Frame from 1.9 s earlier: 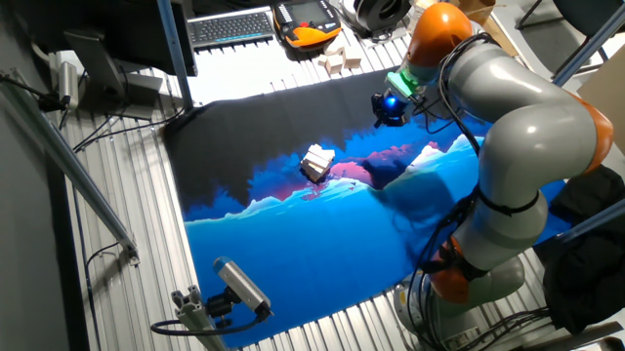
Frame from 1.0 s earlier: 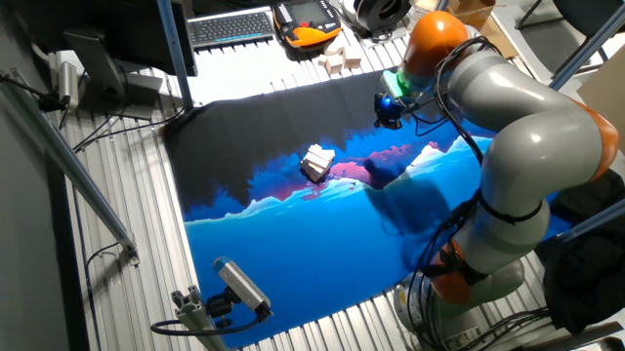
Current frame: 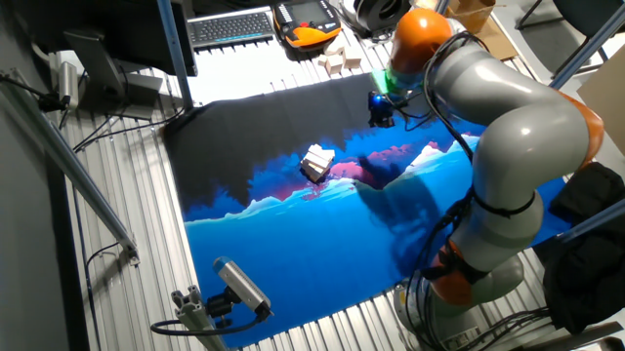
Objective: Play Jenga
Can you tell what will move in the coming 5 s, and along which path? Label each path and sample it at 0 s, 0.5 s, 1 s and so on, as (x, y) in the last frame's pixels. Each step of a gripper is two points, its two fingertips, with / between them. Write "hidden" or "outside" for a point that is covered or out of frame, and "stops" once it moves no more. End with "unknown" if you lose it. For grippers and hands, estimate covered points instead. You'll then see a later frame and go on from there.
robot gripper: (371, 127)/(369, 122) (365, 131)/(361, 122) (359, 133)/(354, 124) (355, 137)/(350, 126) (350, 141)/(344, 128) (344, 148)/(338, 134) (342, 150)/(336, 137) (342, 150)/(336, 137) (342, 150)/(336, 137) (339, 151)/(333, 137) (334, 154)/(328, 141)

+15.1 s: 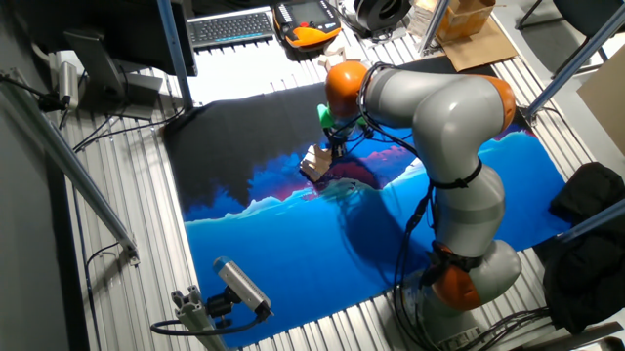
wooden Jenga block: (321, 154) (322, 153) (323, 152) (325, 150) (327, 149) (330, 148) (333, 147) stops
robot gripper: (330, 157)/(328, 149) (331, 156)/(329, 148) (332, 155)/(330, 147) (334, 153)/(332, 146) (336, 152)/(334, 144) (339, 150)/(337, 142) (343, 149)/(340, 139) (347, 148)/(343, 136) (346, 146)/(342, 136) (344, 144)/(341, 135) (343, 141)/(340, 133)

